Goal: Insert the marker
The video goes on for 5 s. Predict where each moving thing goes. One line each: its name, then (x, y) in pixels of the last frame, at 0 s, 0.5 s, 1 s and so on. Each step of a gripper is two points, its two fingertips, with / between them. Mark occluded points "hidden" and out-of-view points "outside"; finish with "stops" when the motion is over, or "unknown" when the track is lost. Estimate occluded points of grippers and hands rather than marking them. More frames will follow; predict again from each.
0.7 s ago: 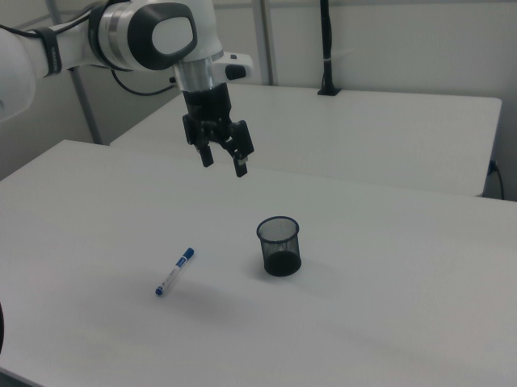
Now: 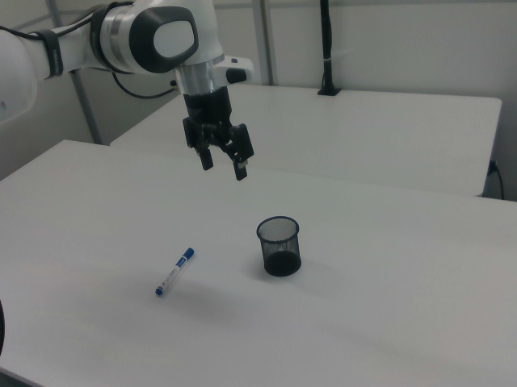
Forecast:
gripper: (242, 177)/(211, 169) (242, 178)/(211, 170) (236, 189)/(206, 180) (237, 191)/(206, 182) (235, 190)/(204, 181) (226, 201)/(195, 191) (224, 219)/(194, 211) (199, 243)/(173, 238) (191, 256)/(177, 254) (192, 261)/(179, 259) (188, 260)/(182, 259)

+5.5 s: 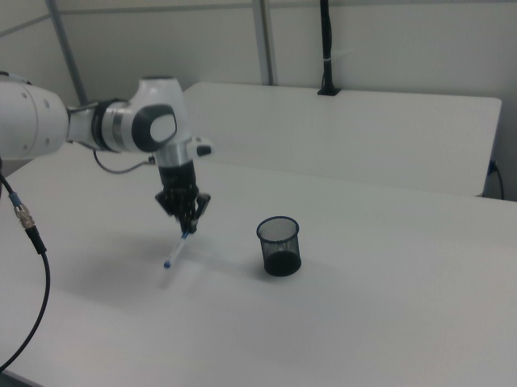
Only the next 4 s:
blue and white marker: (179, 245) (231, 187) (263, 180) (286, 192) (282, 219) (280, 238) stops
gripper: (194, 230)/(188, 229) (241, 162)/(235, 161) (287, 149)/(281, 147) (300, 170)/(294, 168) (300, 194)/(294, 191) (302, 205)/(279, 195) (273, 191)/(242, 178) (214, 170)/(180, 159) (210, 173)/(178, 163)

